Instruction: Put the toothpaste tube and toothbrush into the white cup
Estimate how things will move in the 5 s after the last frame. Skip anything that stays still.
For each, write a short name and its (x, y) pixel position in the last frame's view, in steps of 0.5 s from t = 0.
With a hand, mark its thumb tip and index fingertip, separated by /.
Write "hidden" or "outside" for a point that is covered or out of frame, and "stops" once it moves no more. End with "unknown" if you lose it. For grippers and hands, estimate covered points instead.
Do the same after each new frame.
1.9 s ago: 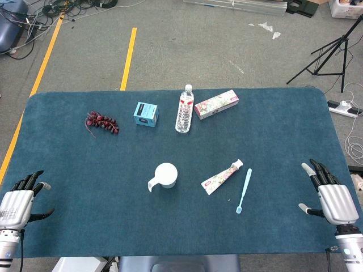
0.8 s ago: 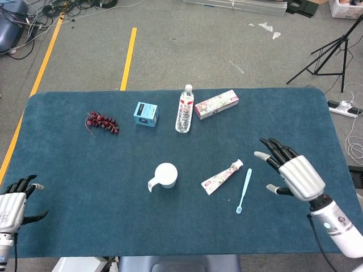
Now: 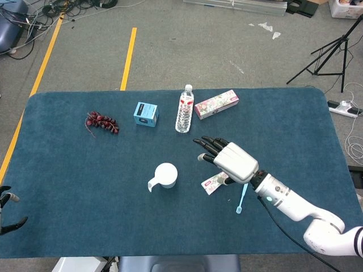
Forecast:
white cup with handle: (164, 176) (164, 176) (164, 176) (164, 176) (164, 176) (164, 176) (166, 177) (170, 174) (183, 175) (201, 194) (209, 208)
left robot hand: (27, 217)/(19, 200) (17, 223)/(7, 207) (27, 222)/(19, 209) (27, 225)/(20, 211) (24, 226)/(17, 212) (22, 227)/(15, 213) (22, 227)/(14, 214) (21, 227)/(14, 214) (23, 227)/(15, 214) stops
right robot hand: (218, 180)/(199, 159) (202, 183)/(183, 165) (194, 186)/(175, 171) (188, 187)/(169, 174) (182, 186)/(166, 175) (178, 185)/(164, 176) (176, 184)/(167, 178) (179, 183)/(171, 176) (192, 185)/(183, 178) (211, 205)/(202, 197) (220, 219)/(209, 211)

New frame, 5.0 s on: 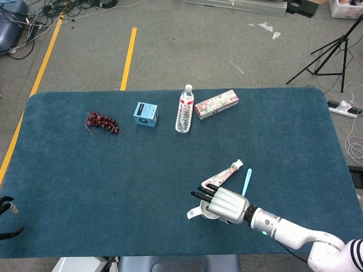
white cup with handle: (209, 208) (216, 209) stops
right robot hand: (220, 219)/(209, 211) (226, 220)/(216, 212) (232, 222)/(216, 211) (233, 223)/(214, 209) (236, 220)/(216, 206) (242, 200)/(225, 184) (241, 183)/(227, 165) (238, 174)/(225, 157) (237, 174)/(225, 158) (235, 175)/(225, 160) (235, 173)/(227, 162)

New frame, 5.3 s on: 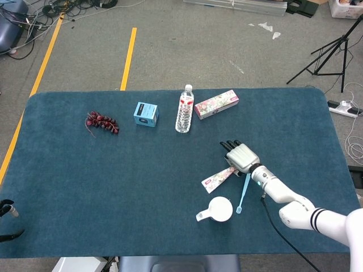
floral toothpaste tube: (221, 177) (220, 176) (221, 171) (226, 174) (235, 188) (236, 196) (234, 202) (231, 201) (229, 201) (225, 202) (221, 204)
right robot hand: (235, 172)/(229, 164) (234, 171)/(229, 163) (229, 172)/(224, 163) (232, 176)/(228, 167) (242, 192)/(237, 181) (243, 200)/(236, 189) (240, 206)/(233, 194) (237, 203)/(230, 192) (235, 204)/(227, 193) (231, 204)/(224, 195) (229, 204)/(219, 196)

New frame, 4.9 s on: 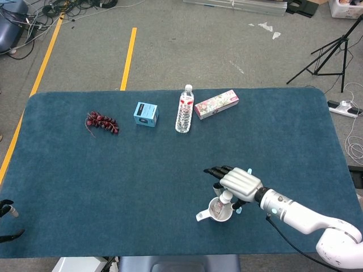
right robot hand: (229, 205)/(220, 196) (227, 204)/(217, 196) (226, 204)/(216, 197) (229, 206)/(213, 198) (230, 207)/(207, 193) (233, 209)/(204, 183) (248, 195)/(226, 165) (262, 187)/(244, 161) (261, 186)/(246, 167) (258, 181)/(245, 169) (253, 182)/(242, 172)

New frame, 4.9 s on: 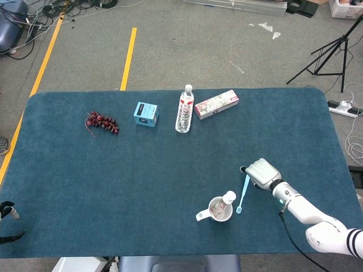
right robot hand: (253, 182)/(242, 171) (254, 185)/(243, 174) (255, 186)/(245, 176) (259, 187)/(253, 180) (259, 186)/(252, 179) (255, 191)/(247, 181) (253, 196)/(244, 186) (252, 201)/(242, 190) (248, 199)/(239, 191) stops

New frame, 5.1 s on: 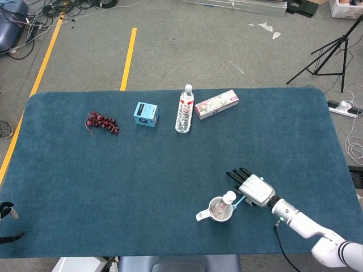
light blue toothbrush: (247, 193) (248, 194) (248, 195) (248, 195) (248, 194) (251, 194) (256, 187) (260, 174) (250, 173) (227, 188) (216, 201)
right robot hand: (246, 199)/(239, 192) (246, 199)/(241, 193) (248, 199)/(244, 193) (248, 199)/(243, 194) (248, 199)/(243, 194) (249, 198)/(245, 193) (255, 191)/(252, 185) (259, 179)/(258, 172) (248, 178)/(247, 171) (231, 190)/(227, 182) (221, 202)/(212, 193)

